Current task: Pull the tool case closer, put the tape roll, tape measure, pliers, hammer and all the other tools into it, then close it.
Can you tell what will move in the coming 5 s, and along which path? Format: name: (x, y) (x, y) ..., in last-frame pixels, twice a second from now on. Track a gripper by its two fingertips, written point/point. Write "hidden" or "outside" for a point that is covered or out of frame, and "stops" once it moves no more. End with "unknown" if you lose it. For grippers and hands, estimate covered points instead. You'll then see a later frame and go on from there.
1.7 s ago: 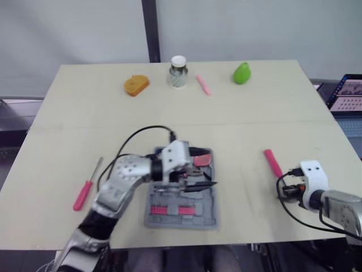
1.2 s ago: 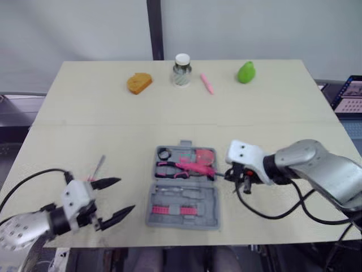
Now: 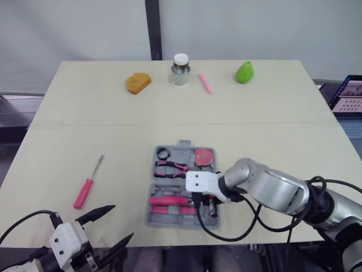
left gripper: (116, 206)/(134, 233) (116, 205)/(134, 232) (116, 204)/(134, 232) (118, 204)/(136, 231) (118, 204)/(136, 232) (120, 200)/(138, 227) (123, 194)/(140, 221) (123, 193)/(139, 221) (123, 192)/(139, 219) stops
right gripper: (204, 199)/(203, 205) (203, 199)/(203, 205) (203, 199)/(202, 204) (202, 198)/(201, 204) (202, 197)/(201, 205) (192, 192)/(192, 200) (175, 188)/(176, 191) (174, 193)/(175, 196) (174, 196)/(175, 199) stops

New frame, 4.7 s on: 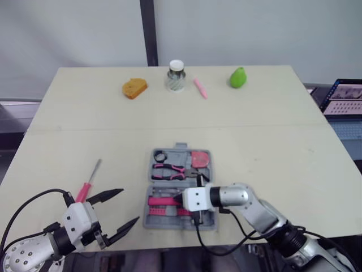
left gripper: (124, 189)/(140, 216) (124, 189)/(140, 216) (124, 189)/(140, 216) (126, 188)/(141, 215) (118, 182)/(134, 204) (110, 175)/(126, 194) (58, 177)/(81, 189) (6, 180)/(36, 184) (38, 183)/(65, 187) (71, 186)/(95, 190) (80, 183)/(103, 187)
right gripper: (174, 197)/(174, 200) (173, 199)/(174, 202) (174, 200)/(175, 203) (175, 202)/(176, 205) (198, 186)/(198, 191) (221, 169)/(219, 177) (271, 172)/(260, 179) (321, 175)/(301, 181) (274, 165)/(261, 179) (226, 154)/(221, 177) (212, 157)/(210, 184)

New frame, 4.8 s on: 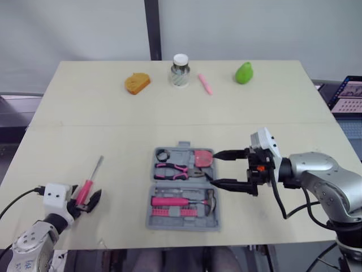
pink-handled screwdriver: (89, 184) (89, 183) (90, 183) (127, 174) (165, 199) (177, 210) (182, 214) (186, 218) (189, 221) stops
left gripper: (78, 185)/(102, 189) (83, 181)/(104, 185) (86, 182)/(97, 183) (121, 172)/(127, 180) (157, 194)/(159, 204) (169, 205)/(171, 214) (175, 210)/(177, 219) (178, 215)/(180, 224) (181, 218)/(184, 227) (183, 215)/(186, 224) (184, 215)/(186, 225)
right gripper: (212, 156)/(209, 182) (211, 159)/(210, 187) (209, 161)/(208, 190) (231, 176)/(233, 208) (249, 186)/(251, 220) (250, 186)/(252, 220) (249, 186)/(251, 219) (248, 188)/(250, 221) stops

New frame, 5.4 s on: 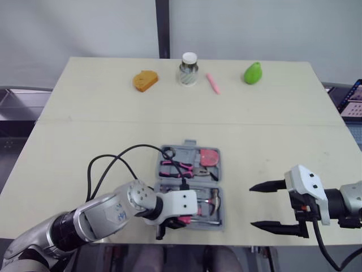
pink-handled hammer: (187, 200) (187, 200) (187, 200) (187, 200) (187, 200) (187, 200) (187, 200) (186, 200) (186, 201) (189, 206) (190, 211)
pink-handled screwdriver: (191, 220) (188, 220) (187, 219) (187, 219) (187, 219) (187, 219) (187, 219) (185, 219) (185, 220) (189, 227) (191, 232)
grey plastic tool case: (188, 188) (188, 188) (188, 188) (188, 188) (188, 188) (188, 188) (188, 188) (187, 187) (186, 188) (189, 192) (190, 196)
left gripper: (184, 216)/(187, 226) (183, 213)/(186, 229) (181, 203)/(183, 231) (179, 206)/(181, 227) (179, 215)/(180, 219) (181, 216)/(182, 220) (175, 211)/(176, 215) (150, 191)/(150, 194) (150, 181)/(148, 185) (160, 187)/(158, 191) (161, 192)/(158, 195)
right gripper: (249, 190)/(250, 223) (249, 189)/(250, 223) (248, 183)/(248, 216) (247, 178)/(246, 210) (245, 176)/(243, 206) (245, 178)/(243, 207) (247, 177)/(244, 206) (244, 179)/(240, 195) (226, 182)/(225, 187) (217, 186)/(220, 189) (216, 190)/(220, 192)

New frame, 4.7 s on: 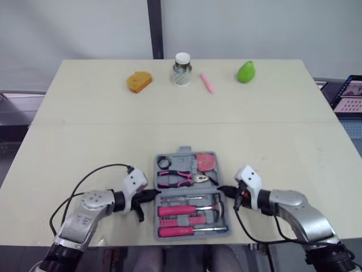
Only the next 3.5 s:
grey plastic tool case: (190, 195) (189, 197) (189, 200) (189, 200) (189, 200) (189, 202) (190, 214) (189, 222)
left gripper: (161, 191)/(158, 194) (161, 193)/(158, 196) (160, 194)/(157, 197) (152, 204)/(151, 208) (160, 221)/(160, 224) (166, 227)/(166, 231) (144, 224)/(144, 228) (94, 198)/(104, 208)
right gripper: (217, 188)/(220, 191) (216, 191)/(220, 194) (216, 194)/(219, 196) (229, 175)/(222, 184) (215, 171)/(211, 173) (213, 166)/(206, 172) (222, 188)/(222, 208) (264, 186)/(262, 205)

